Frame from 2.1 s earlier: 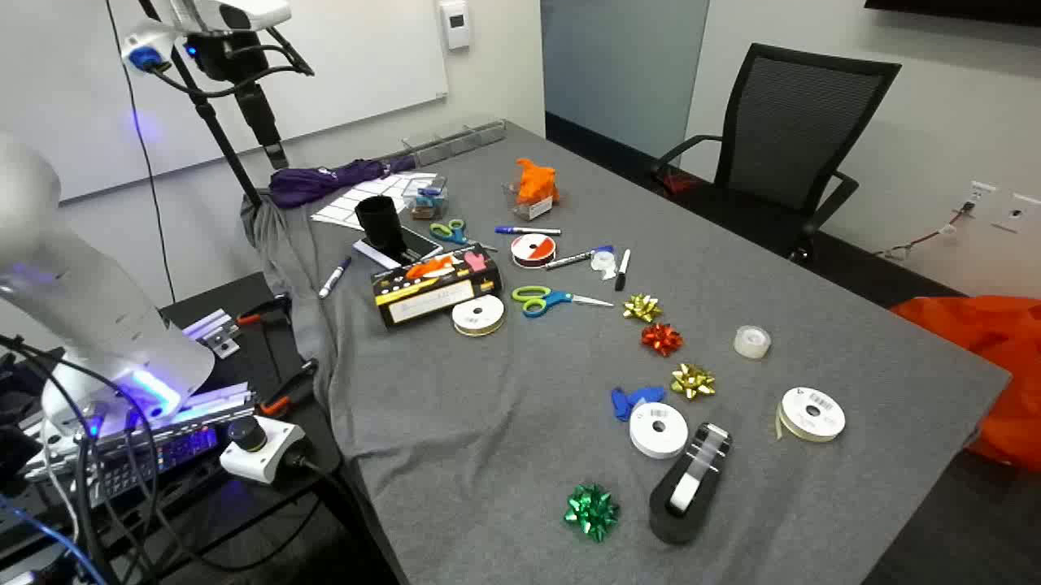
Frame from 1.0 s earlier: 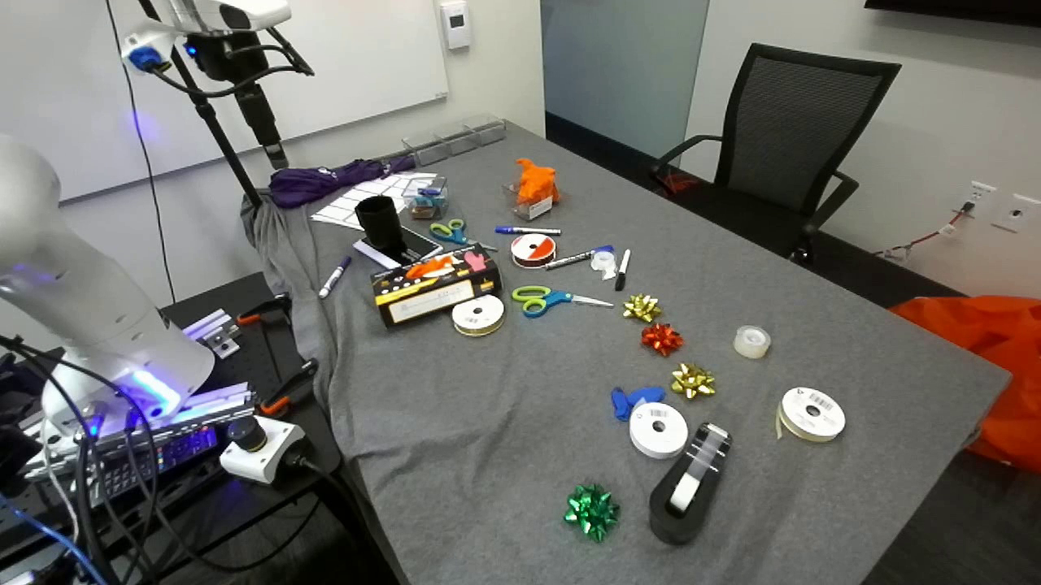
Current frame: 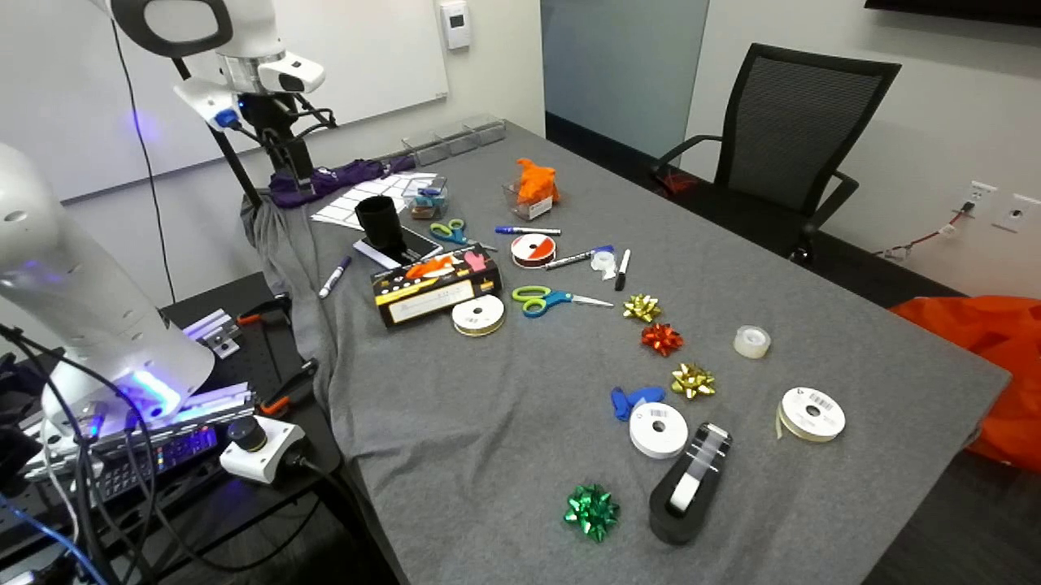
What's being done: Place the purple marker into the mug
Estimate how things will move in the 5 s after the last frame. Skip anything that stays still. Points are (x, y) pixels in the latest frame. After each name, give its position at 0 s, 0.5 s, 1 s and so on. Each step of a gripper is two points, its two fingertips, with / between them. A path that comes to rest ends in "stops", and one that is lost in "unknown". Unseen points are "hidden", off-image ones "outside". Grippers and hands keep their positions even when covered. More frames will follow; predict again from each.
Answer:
gripper: (308, 192)/(285, 173) (344, 208)/(314, 197) (350, 209)/(318, 199) (377, 214)/(343, 212) (377, 244)/(341, 242) (362, 265)/(328, 259) (347, 268)/(314, 260) (338, 277)/(313, 269) stops

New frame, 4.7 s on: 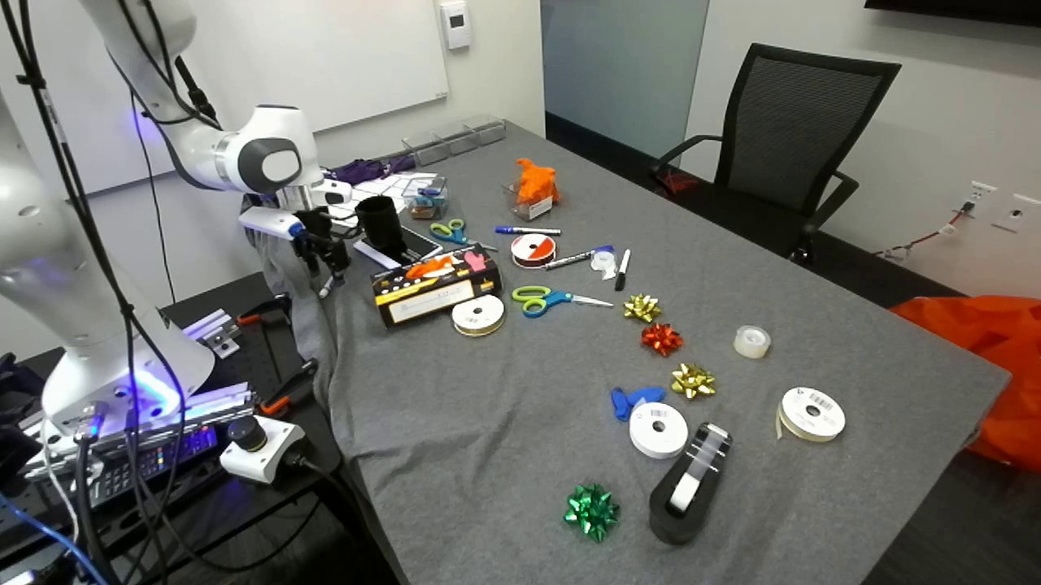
purple marker: (335, 276) (335, 276) (337, 277) (338, 275) (334, 259) (325, 232) (314, 190) (307, 157) (323, 168) (329, 183) (319, 197)
gripper: (341, 282)/(317, 274) (344, 283)/(321, 275) (340, 285)/(330, 282) (337, 282)/(333, 281) (333, 266)/(328, 265) (325, 243)/(319, 241) (305, 200)/(299, 199) (309, 157)/(301, 156) (337, 164)/(329, 163) (328, 194)/(321, 192) (316, 210)/(311, 208)

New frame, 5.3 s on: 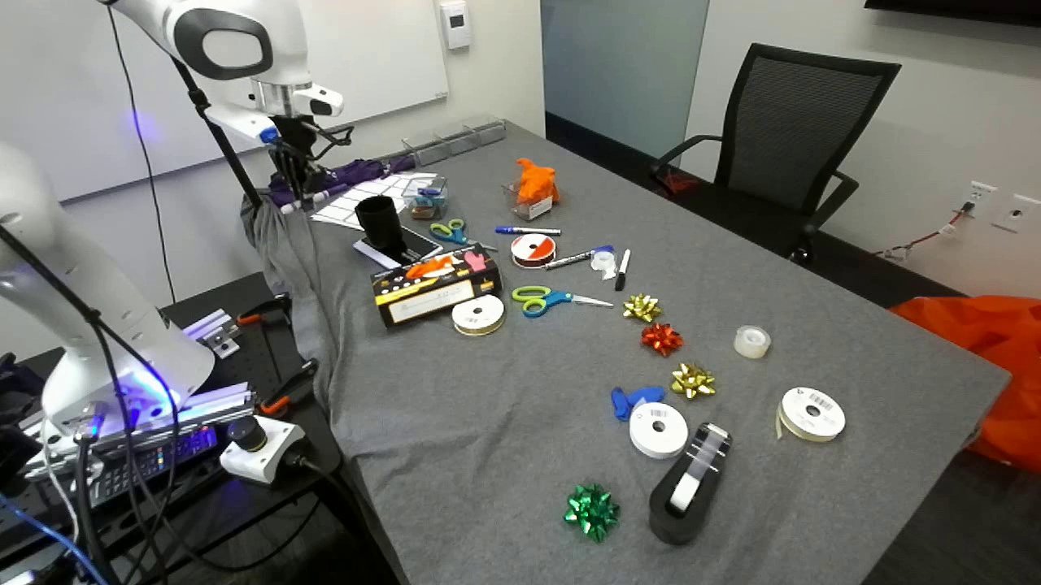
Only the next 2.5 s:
purple marker: (314, 198) (322, 194) (329, 190) (334, 189) (345, 193) (358, 202)
gripper: (310, 207)/(305, 204) (316, 196)/(312, 193) (320, 196)/(317, 192) (324, 195)/(322, 191) (341, 196)/(340, 192) (348, 207)/(350, 199)

